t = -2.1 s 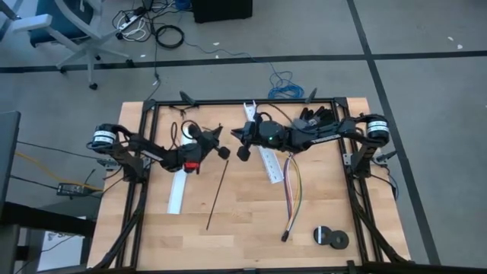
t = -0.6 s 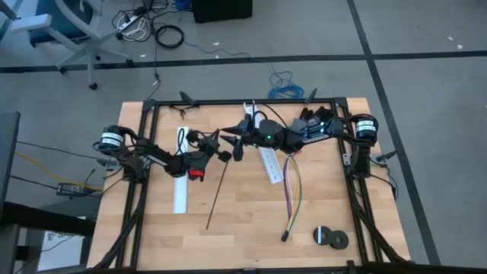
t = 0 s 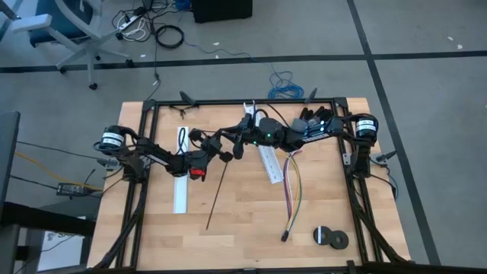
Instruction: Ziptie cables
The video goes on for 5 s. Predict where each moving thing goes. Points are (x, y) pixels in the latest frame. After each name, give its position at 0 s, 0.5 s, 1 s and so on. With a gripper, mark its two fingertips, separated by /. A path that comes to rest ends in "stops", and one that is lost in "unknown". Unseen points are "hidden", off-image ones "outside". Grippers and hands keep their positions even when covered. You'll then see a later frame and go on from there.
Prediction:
black zip tie: (213, 149) (216, 147) (215, 148) (216, 148) (217, 149) (218, 151) (218, 158) (226, 167) (229, 174) (230, 181) (230, 180)
black zip tie: (217, 196) (217, 196) (217, 196) (217, 196) (217, 196) (217, 196) (217, 196) (218, 197) (222, 200) (229, 204) (231, 205)
robot's left gripper: (222, 129)/(222, 129) (225, 132)/(225, 132) (221, 130)/(221, 130) (224, 131)/(224, 131) (225, 131)/(225, 131) (227, 134)/(227, 134) (230, 144)/(234, 148) (229, 151)/(232, 157) stops
robot's right gripper: (221, 133)/(223, 130) (225, 132)/(225, 132) (226, 133)/(226, 133) (224, 132)/(226, 129) (226, 129)/(227, 128) (229, 129)/(229, 129) (234, 135)/(234, 135) (234, 144)/(234, 144) (238, 154)/(238, 154) (234, 152)/(234, 152) (233, 154)/(233, 154)

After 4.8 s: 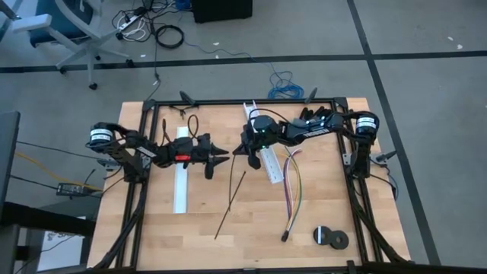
black zip tie: (231, 182) (230, 178) (229, 174) stops
robot's left gripper: (229, 153)/(229, 158) (228, 151)/(229, 156) (228, 151)/(229, 156) (228, 151)/(229, 156) (225, 149)/(227, 152) (233, 148)/(235, 151) (230, 143)/(232, 145) (232, 144)/(233, 145) (228, 143)/(229, 144) (231, 146)/(232, 147) (236, 147)/(238, 148)
robot's right gripper: (233, 153)/(233, 153) (234, 146)/(234, 146) (234, 149)/(235, 141) (229, 139)/(232, 132) (238, 147)/(241, 142) (247, 136)/(249, 131) (276, 138)/(279, 133) (277, 141)/(280, 137) stops

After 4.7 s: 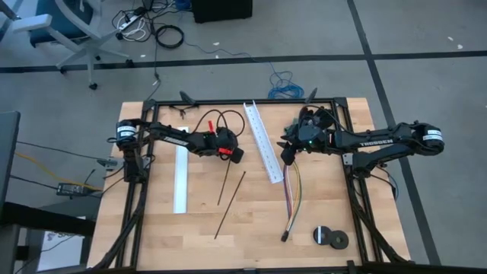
black zip tie: (227, 171) (227, 172) (228, 172) (228, 172) (228, 172) (224, 168) (227, 168) (217, 172) (212, 172) (209, 163) (208, 159)
robot's left gripper: (231, 147)/(232, 147) (239, 147)/(240, 148) (244, 142)/(248, 146) (235, 141)/(240, 144) (236, 143)/(241, 146) (237, 144)/(238, 144) (248, 145)/(249, 146) (230, 150)/(230, 150) (224, 144)/(224, 144) (222, 136)/(222, 136) (221, 133)/(221, 133)
robot's right gripper: (277, 142)/(280, 137) (277, 143)/(280, 138) (277, 143)/(280, 138) (277, 144)/(280, 139) (277, 144)/(280, 139) (277, 144)/(280, 139) (277, 148)/(279, 143) (268, 155)/(270, 149) (240, 156)/(241, 150) (236, 135)/(237, 132) (226, 134)/(227, 132)

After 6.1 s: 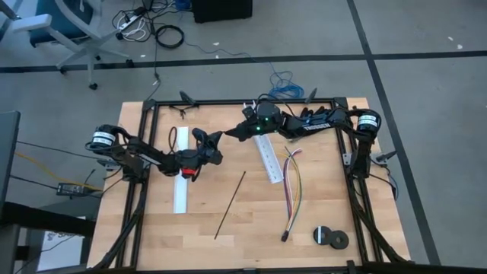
black zip tie: (208, 153) (210, 151) (210, 152) (211, 154) (210, 155) (209, 154) (210, 154) (210, 154) (211, 155) (212, 157) (218, 164)
robot's left gripper: (222, 132)/(222, 132) (224, 130)/(224, 130) (224, 130)/(224, 130) (225, 132)/(225, 133) (223, 135)/(223, 136) (222, 135)/(222, 135) (226, 134)/(226, 134) (226, 134)/(227, 134) (228, 135)/(228, 136) (226, 134)/(229, 137) (224, 146)/(226, 150)
robot's right gripper: (226, 132)/(227, 131) (225, 130)/(226, 130) (226, 130)/(226, 130) (227, 134)/(227, 134) (228, 136)/(228, 136) (228, 133)/(229, 131) (228, 132)/(229, 131) (228, 131)/(228, 131) (228, 135)/(228, 135) (231, 139)/(231, 139) (240, 143)/(240, 143)

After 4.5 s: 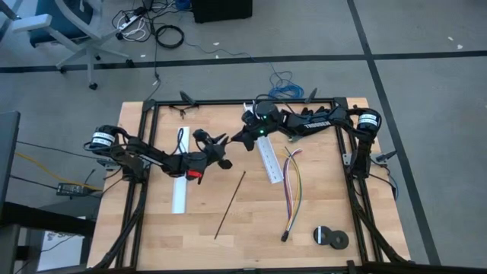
black zip tie: (212, 157) (218, 164) (224, 172) (231, 179) (228, 174) stops
robot's left gripper: (226, 134)/(229, 137) (224, 146)/(226, 150) (224, 163)/(223, 166) (230, 146)/(231, 148) (239, 147)/(239, 149) (242, 146)/(242, 148) stops
robot's right gripper: (231, 139)/(231, 139) (240, 143)/(240, 143) (241, 149)/(241, 149) (247, 154)/(247, 154) (242, 147)/(242, 147) (243, 143)/(243, 143) (243, 145)/(243, 145) (241, 146)/(241, 146) (241, 144)/(241, 144) (241, 144)/(241, 144) (241, 141)/(240, 136)

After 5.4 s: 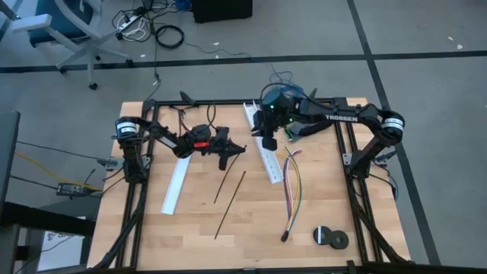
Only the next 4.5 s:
black zip tie: (227, 173) (225, 171) (223, 169) (223, 166) (226, 162) (228, 158) (228, 156) (228, 155) (228, 155) (231, 153)
robot's left gripper: (245, 150)/(245, 150) (236, 148)/(236, 148) (226, 142)/(226, 142) (225, 139)/(225, 139) (227, 132)/(227, 132) (232, 129)/(232, 129) (231, 126)/(231, 126) (231, 126)/(231, 126) (231, 126)/(231, 126) (236, 125)/(236, 125)
robot's right gripper: (252, 135)/(252, 132) (258, 146)/(258, 143) (253, 152)/(253, 150) (247, 160)/(247, 157) (238, 161)/(238, 159) (231, 161)/(230, 159) (229, 164)/(228, 163) (231, 160)/(230, 158) (229, 167)/(228, 166) (230, 169)/(229, 169)

